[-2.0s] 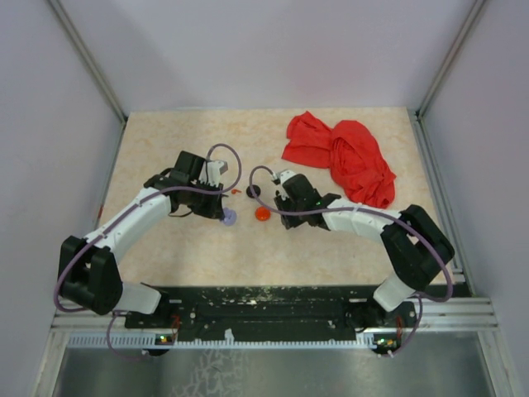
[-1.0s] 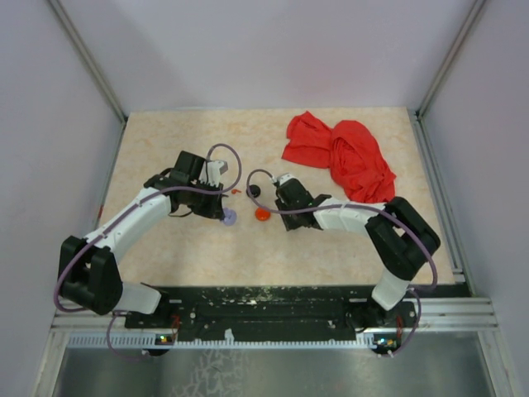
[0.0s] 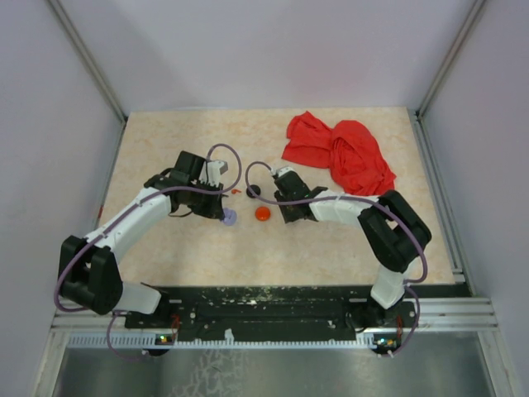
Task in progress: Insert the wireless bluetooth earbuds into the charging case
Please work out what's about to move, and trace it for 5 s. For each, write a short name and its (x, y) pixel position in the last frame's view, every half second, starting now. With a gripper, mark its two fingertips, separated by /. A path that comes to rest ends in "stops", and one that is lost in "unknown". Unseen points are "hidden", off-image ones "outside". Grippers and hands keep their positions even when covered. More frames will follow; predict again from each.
robot's right gripper: (286, 216)/(293, 214) (279, 217)/(285, 214) (280, 213)/(286, 208) (281, 216)/(287, 212) (281, 217)/(286, 214) (283, 217)/(286, 215) (296, 214)/(299, 211) (304, 214)/(305, 213) (300, 215)/(303, 213) (307, 213)/(312, 211) (308, 212)/(315, 209)

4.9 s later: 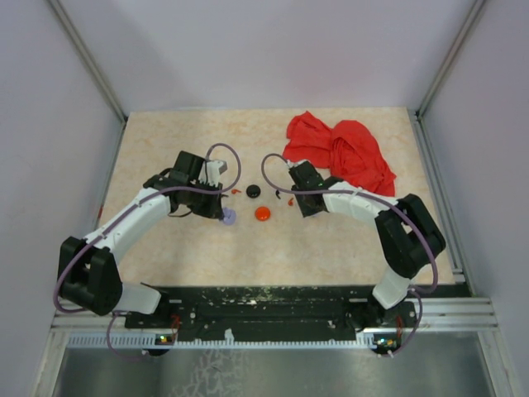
purple charging case: (228, 217) (228, 217) (228, 217) (230, 217) (241, 218) (255, 220) (261, 216) stops
robot's left gripper: (220, 215)/(223, 216) (220, 216)/(223, 216) (220, 216)/(223, 216) (222, 216)/(224, 217) (234, 217)/(237, 218) (247, 219)/(250, 220) (253, 215)/(256, 216) stops
robot's right gripper: (307, 211)/(314, 209) (309, 213)/(316, 210) (310, 215)/(315, 213) (308, 215)/(312, 214) (285, 197)/(288, 196) (261, 196)/(264, 195) (254, 201)/(257, 199) (256, 204)/(258, 203) (257, 205)/(259, 204) (257, 208)/(259, 206) (256, 209)/(259, 207)

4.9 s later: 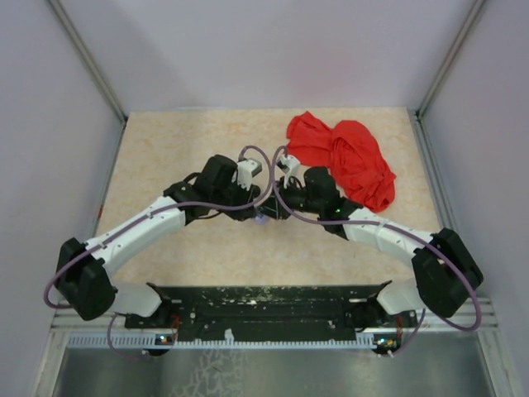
purple charging case: (260, 217) (260, 215) (259, 213) (259, 213) (260, 214) (262, 214) (261, 212) (254, 206) (256, 204) (259, 202) (261, 205)
robot's left gripper: (252, 212)/(255, 214) (251, 210)/(254, 212) (251, 208)/(254, 210) (251, 207)/(254, 209) (252, 207)/(254, 209) (254, 211)/(256, 212) (253, 210)/(256, 212) (244, 206)/(247, 207) (247, 204)/(249, 205) (252, 203)/(253, 203) (255, 205)/(256, 206)
robot's right gripper: (257, 209)/(259, 207) (257, 208)/(259, 206) (256, 209)/(258, 207) (257, 207)/(260, 205) (257, 208)/(261, 204) (260, 205)/(266, 200) (267, 214)/(278, 201) (271, 212)/(281, 201) (265, 210)/(273, 200) (262, 207)/(267, 199) (262, 206)/(264, 200)

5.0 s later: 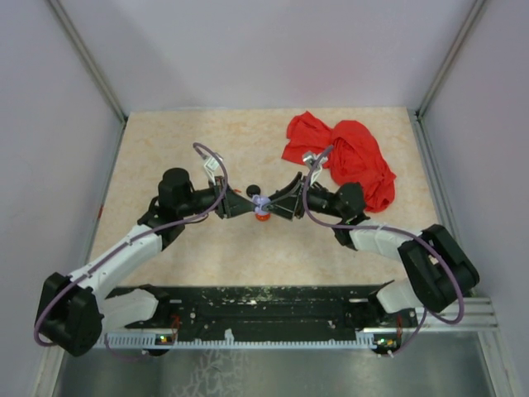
purple charging case: (261, 205) (260, 207) (257, 208) (257, 208) (258, 208) (260, 208) (260, 208) (260, 208) (260, 209) (273, 202) (303, 190)
robot's left gripper: (255, 205)/(256, 206) (253, 206)/(255, 206) (250, 206)/(251, 207) (249, 207)/(251, 208) (245, 205)/(247, 206) (242, 199)/(250, 202) (254, 203)/(258, 206) (256, 206)/(259, 208) (253, 207)/(257, 210) (239, 200)/(248, 202) (205, 188)/(228, 193)
robot's right gripper: (262, 205)/(263, 200) (262, 205)/(262, 203) (259, 205)/(260, 202) (259, 205)/(260, 202) (261, 207)/(263, 204) (262, 206)/(262, 203) (261, 206)/(261, 203) (261, 206)/(261, 203) (261, 207)/(262, 204) (276, 197)/(277, 195) (312, 185)/(315, 186)

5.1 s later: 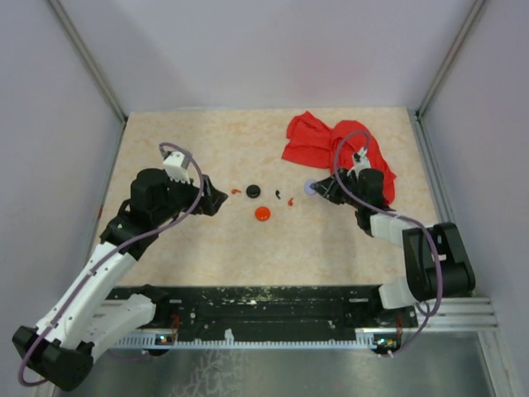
robot's left gripper: (201, 190)/(225, 195) (194, 194)/(220, 199) (194, 195)/(219, 200) (197, 197)/(221, 202) (211, 204)/(232, 206) (238, 216)/(260, 220) (253, 211)/(276, 216) (250, 213)/(270, 218) (244, 214)/(262, 218) (241, 217)/(260, 222) (245, 213)/(262, 219)
robot's right gripper: (313, 185)/(316, 186) (316, 182)/(320, 185) (316, 178)/(323, 183) (321, 186)/(333, 194) (309, 197)/(324, 200) (297, 205)/(313, 203) stops

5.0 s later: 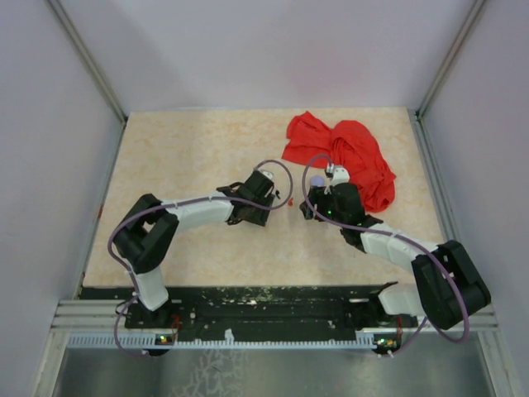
robot's left gripper: (245, 213)/(262, 219) (251, 214)/(263, 219) (251, 215)/(262, 221) (264, 211)/(274, 220) (269, 211)/(278, 220) (256, 217)/(270, 229) (250, 211)/(259, 219) (259, 210)/(262, 215) (261, 211)/(262, 215) (261, 213)/(261, 213) (257, 213)/(257, 213)
robot's right gripper: (301, 206)/(317, 204) (298, 207)/(314, 205) (292, 208)/(304, 209) (275, 207)/(283, 208) (272, 210)/(275, 210) (273, 206)/(275, 206) (273, 203)/(274, 202) (269, 204)/(269, 203) (264, 209)/(265, 207) stops

